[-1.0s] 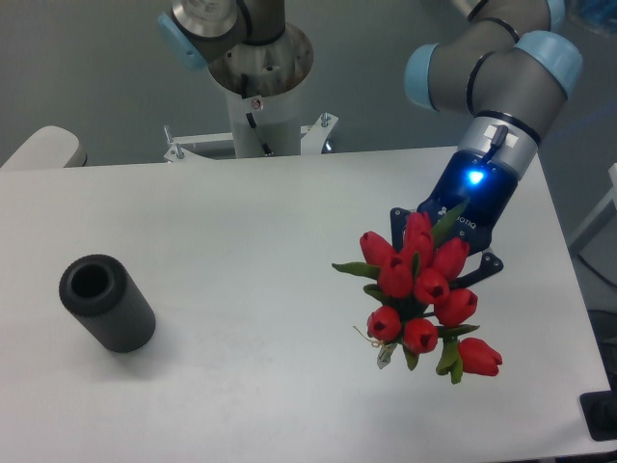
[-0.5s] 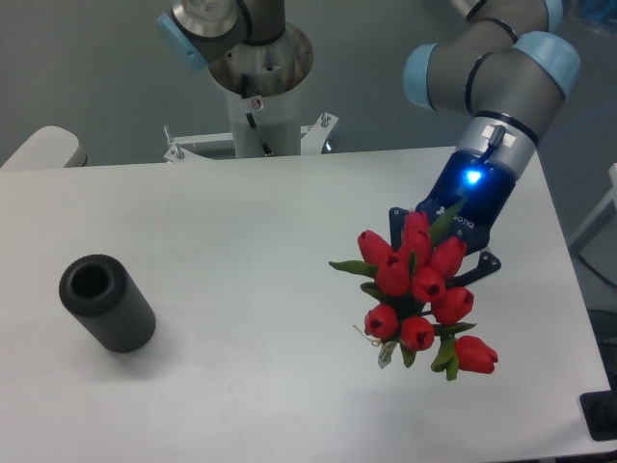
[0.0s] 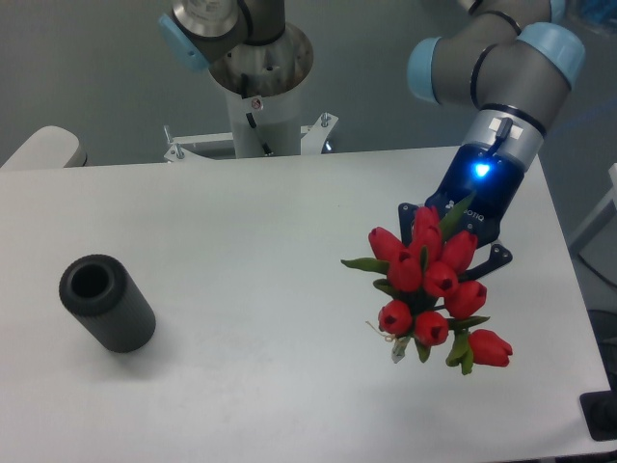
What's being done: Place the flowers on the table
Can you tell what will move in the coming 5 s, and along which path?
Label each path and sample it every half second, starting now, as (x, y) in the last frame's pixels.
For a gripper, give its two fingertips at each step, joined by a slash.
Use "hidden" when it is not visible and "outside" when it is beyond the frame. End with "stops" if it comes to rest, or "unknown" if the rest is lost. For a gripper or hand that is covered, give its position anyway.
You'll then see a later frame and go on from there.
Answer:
red tulip bouquet: (433, 291) (432, 294) (419, 298) (405, 297) (386, 281) (374, 267) (366, 269) (357, 270) (349, 272) stops
gripper: (423, 308)/(409, 300) (433, 304)/(420, 299) (433, 298)/(422, 293) (430, 292)/(421, 287) (406, 270)/(400, 264) (392, 259)/(387, 252) (377, 266)/(372, 257) (383, 275)/(370, 251) (418, 289)/(392, 251) (425, 321)/(388, 284) (414, 350)/(367, 309)

